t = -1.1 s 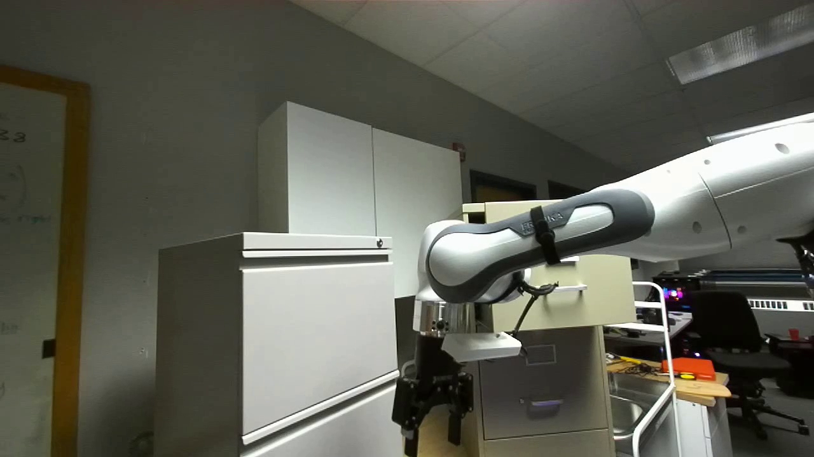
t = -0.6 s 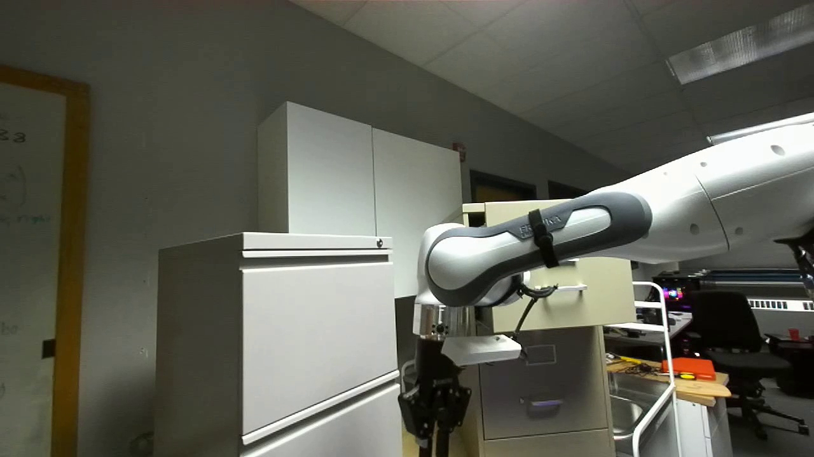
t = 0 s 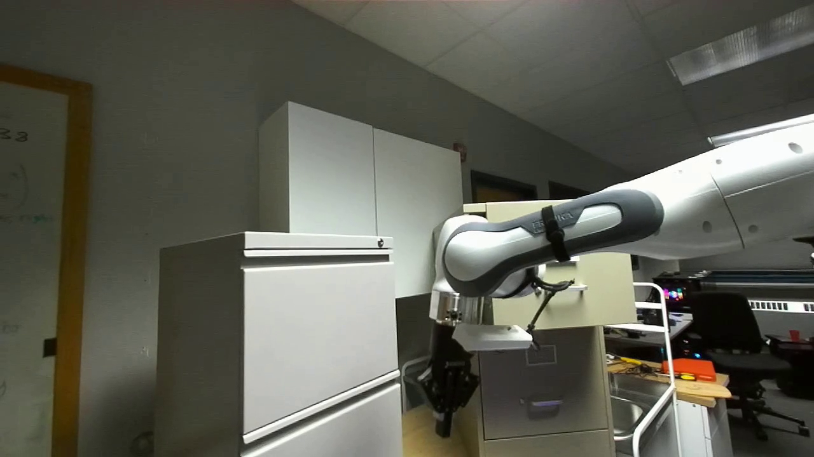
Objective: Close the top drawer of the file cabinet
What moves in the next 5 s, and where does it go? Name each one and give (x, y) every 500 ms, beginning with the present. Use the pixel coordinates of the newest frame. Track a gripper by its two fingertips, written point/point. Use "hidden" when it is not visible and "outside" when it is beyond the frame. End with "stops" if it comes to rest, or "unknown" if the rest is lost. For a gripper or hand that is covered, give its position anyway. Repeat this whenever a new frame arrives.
gripper: (443, 437)/(442, 437) (463, 407)/(451, 407) (469, 362)/(468, 362) (495, 335)/(494, 335) (516, 318)/(515, 317) (507, 299)/(507, 299) (499, 295)/(499, 295) (493, 293)/(493, 293) (490, 291)/(490, 291) stops

